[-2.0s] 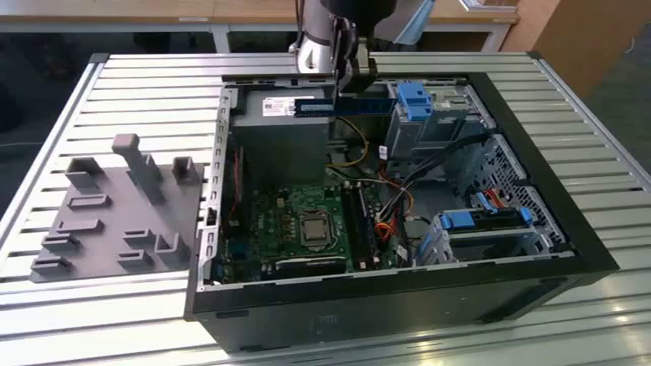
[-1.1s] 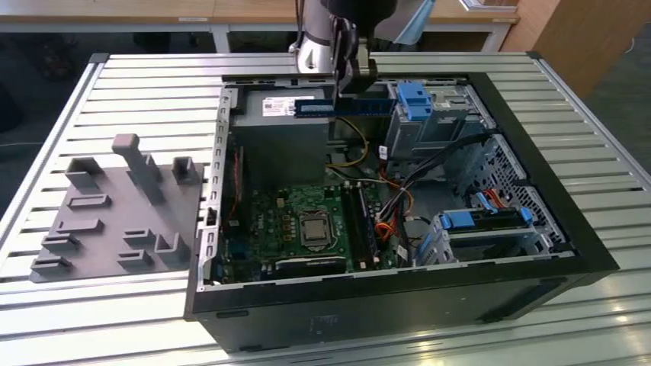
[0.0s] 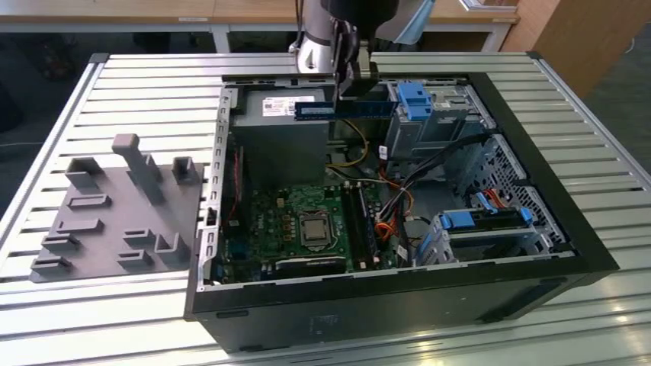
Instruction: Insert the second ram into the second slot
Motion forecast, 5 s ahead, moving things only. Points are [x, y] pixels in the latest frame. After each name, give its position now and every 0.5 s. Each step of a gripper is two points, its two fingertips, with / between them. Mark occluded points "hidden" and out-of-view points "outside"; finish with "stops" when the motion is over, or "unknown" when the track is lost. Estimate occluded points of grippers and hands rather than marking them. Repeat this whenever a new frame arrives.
blue RAM stick: [346, 110] [346, 111] [346, 112] [346, 114] [347, 117] [347, 118] [347, 119] stops
gripper: [343, 108]/[343, 110] [343, 109]/[344, 111] [343, 110]/[344, 112] [344, 115]/[345, 117] [345, 116]/[345, 118] [345, 117]/[345, 119] [345, 118]/[346, 120] stops

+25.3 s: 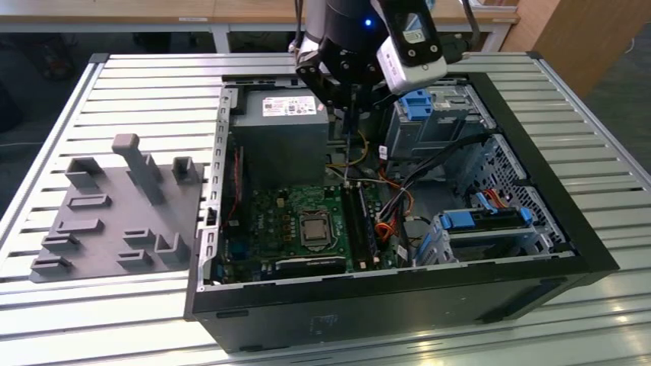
blue RAM stick: [349, 139] [349, 140] [350, 142] [350, 143] [350, 144] [350, 145] [350, 146] [350, 149] [350, 151] stops
gripper: [353, 130]/[350, 130] [353, 131]/[350, 131] [353, 132]/[349, 132] [352, 132]/[349, 132] [352, 134]/[349, 133] [352, 135]/[349, 135] [352, 136]/[349, 136] [352, 138]/[349, 138] [352, 140]/[349, 140] stops

